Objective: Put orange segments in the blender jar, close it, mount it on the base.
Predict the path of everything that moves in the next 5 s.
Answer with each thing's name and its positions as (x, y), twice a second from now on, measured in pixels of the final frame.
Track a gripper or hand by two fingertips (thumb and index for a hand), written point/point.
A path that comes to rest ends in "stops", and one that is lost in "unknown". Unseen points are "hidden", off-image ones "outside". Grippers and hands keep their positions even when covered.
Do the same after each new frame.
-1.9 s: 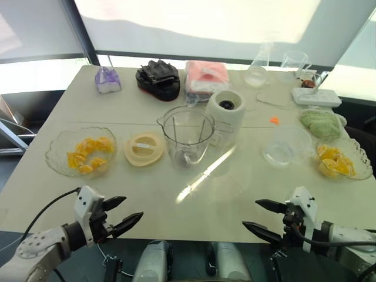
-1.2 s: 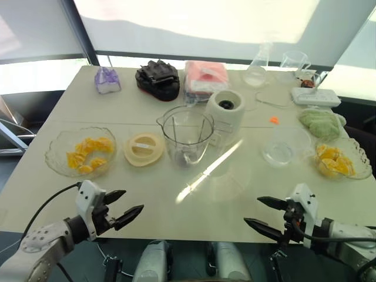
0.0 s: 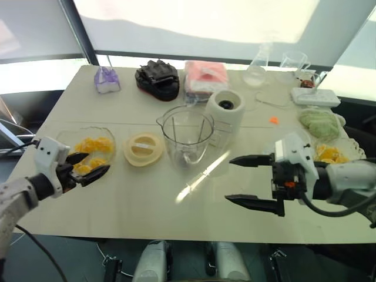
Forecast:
peeled orange segment: (87, 146) (87, 146) (87, 146) (87, 146) (86, 144) (80, 136) (75, 128) (82, 122) (133, 83) (187, 96) (194, 128)
left gripper: (89, 154)/(110, 165) (80, 154)/(91, 153) (78, 151)/(88, 150) (82, 148)/(93, 152) (84, 146)/(93, 151) (79, 137)/(86, 142) (74, 129)/(79, 132) (82, 123)/(87, 127) (134, 84)/(138, 90) (186, 97)/(190, 103) (196, 97)/(199, 110)
right gripper: (229, 162)/(224, 197) (224, 155)/(216, 187) (223, 153)/(212, 183) (222, 152)/(210, 180) (223, 151)/(209, 178) (224, 151)/(209, 178) (224, 152)/(210, 178) (226, 151)/(212, 177) (241, 140)/(226, 166) (246, 138)/(228, 161) (246, 139)/(228, 161)

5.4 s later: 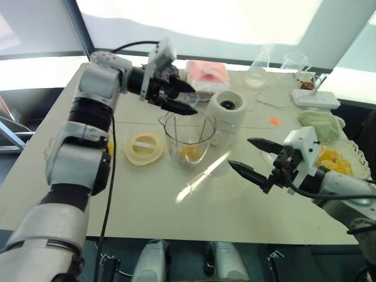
clear plastic measuring cup: (287, 146) (287, 146) (287, 146) (286, 146) (284, 145) (282, 144) (281, 143) (282, 140) (283, 136) (286, 133) (284, 132)
left gripper: (196, 91)/(198, 112) (195, 99)/(201, 122) (195, 126)/(205, 151) (193, 137)/(205, 164) (188, 139)/(199, 169) (184, 142)/(193, 174) (181, 144)/(191, 175) (181, 145)/(191, 177) (181, 146)/(191, 178) (180, 149)/(190, 180) (177, 150)/(188, 181)
right gripper: (247, 140)/(228, 161) (278, 147)/(255, 160) (312, 153)/(283, 157) (321, 153)/(292, 155) (319, 149)/(292, 153) (318, 145)/(293, 150) (311, 143)/(298, 145) (307, 140)/(302, 141) (308, 136)/(303, 137) (310, 132)/(305, 133) (308, 132)/(303, 133)

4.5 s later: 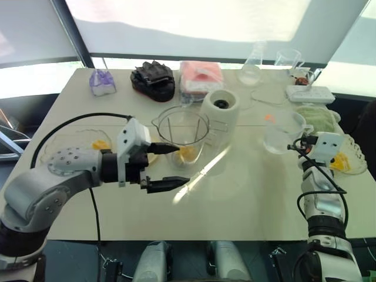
clear plastic measuring cup: (286, 133) (284, 132) (293, 99) (268, 78) (240, 68) (216, 78) (208, 85) (208, 87) (207, 88) (207, 89) (207, 84)
left gripper: (180, 149)/(190, 180) (177, 150)/(188, 181) (169, 143)/(180, 172) (162, 143)/(172, 170) (156, 144)/(166, 170) (156, 143)/(166, 170) (157, 142)/(167, 169) (152, 139)/(164, 165) (147, 134)/(161, 159) stops
right gripper: (310, 132)/(305, 133) (308, 132)/(303, 133) (321, 98)/(316, 100) (299, 68)/(292, 74) (270, 49)/(264, 58) (242, 51)/(236, 56) (229, 56)/(224, 61) (227, 57)/(222, 61) (224, 57)/(220, 62) (222, 56)/(219, 62) (225, 53)/(221, 58)

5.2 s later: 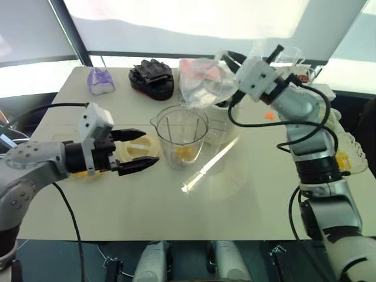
clear plastic measuring cup: (208, 82) (244, 72) (283, 67) (291, 103) (299, 138) (300, 156) (297, 156) (298, 157) (298, 157) (298, 157) (309, 162)
clear blender jar: (184, 137) (184, 137) (184, 137) (184, 137) (184, 137) (184, 137) (184, 137) (184, 137) (184, 137) (184, 137) (192, 135)
left gripper: (146, 133)/(160, 159) (153, 133)/(165, 158) (160, 132)/(172, 158) (161, 133)/(174, 159) (162, 134)/(175, 160) (162, 136)/(175, 162) (163, 136)/(176, 162) (163, 137)/(176, 163) (156, 137)/(167, 160) (133, 124)/(142, 147) (143, 136)/(142, 159)
right gripper: (227, 51)/(223, 56) (271, 55)/(264, 60) (315, 63)/(308, 68) (320, 103)/(313, 107) (324, 142)/(318, 145) (326, 166)/(314, 166) (330, 175)/(305, 171) (342, 185)/(313, 179) (373, 184)/(334, 177) outside (269, 110)/(252, 139)

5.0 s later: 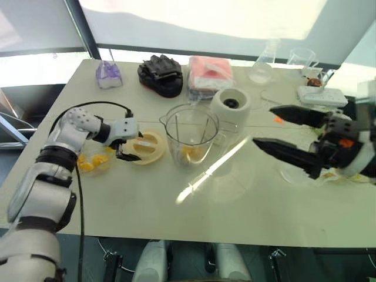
clear plastic measuring cup: (309, 162) (309, 162) (309, 162) (309, 162) (309, 162) (309, 162) (309, 162) (304, 160) (303, 160) (303, 160) (298, 158)
beige blender lid: (145, 147) (145, 147) (143, 149) (143, 150) (144, 143) (141, 129) (149, 83) (191, 86) (190, 111) (188, 120) (184, 122)
left gripper: (143, 136)/(142, 159) (146, 136)/(147, 156) (145, 143)/(145, 153) (145, 144)/(145, 153) (145, 138)/(145, 144) (143, 123)/(142, 131) (148, 76)/(149, 86) (192, 77)/(191, 89) (193, 104)/(190, 114) (191, 113)/(188, 123) (187, 115)/(184, 125)
right gripper: (269, 110)/(252, 139) (251, 115)/(234, 146) (249, 113)/(229, 143) (249, 116)/(229, 143) (246, 116)/(226, 142) (246, 115)/(226, 140) (253, 119)/(232, 140) (253, 125)/(231, 141) (245, 127)/(222, 141) (238, 131)/(215, 144) (233, 132)/(209, 142)

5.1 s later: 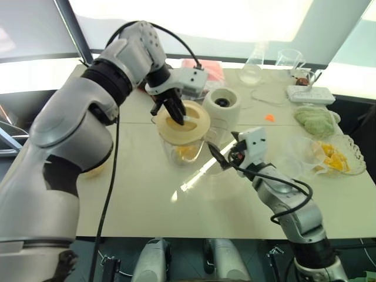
beige blender lid: (183, 122) (180, 123) (179, 123) (179, 125) (179, 126) (180, 129) (182, 130) (181, 129) (179, 130) (179, 129) (183, 129)
left gripper: (186, 115)/(183, 125) (183, 115)/(181, 125) (181, 116)/(181, 125) (181, 117)/(181, 127) (182, 119)/(181, 129) (183, 123)/(182, 132) (185, 123)/(186, 132) (183, 117)/(186, 133) (182, 103)/(185, 126) (184, 79)/(192, 102) (173, 63)/(189, 83)
right gripper: (231, 132)/(207, 142) (223, 131)/(206, 138) (216, 132)/(207, 137) (213, 134)/(207, 137) (211, 135)/(206, 138) (212, 137)/(207, 139) (214, 137)/(209, 140) (213, 136)/(208, 139) (212, 134)/(207, 137) (212, 133)/(207, 136) (216, 134)/(211, 137)
human hand: outside outside (362, 94)/(359, 88) (328, 97)/(321, 92) (305, 94)/(298, 92) (305, 96)/(298, 94) (322, 104)/(315, 101) (358, 123)/(351, 119) (358, 142)/(349, 137) (363, 139)/(355, 134) outside

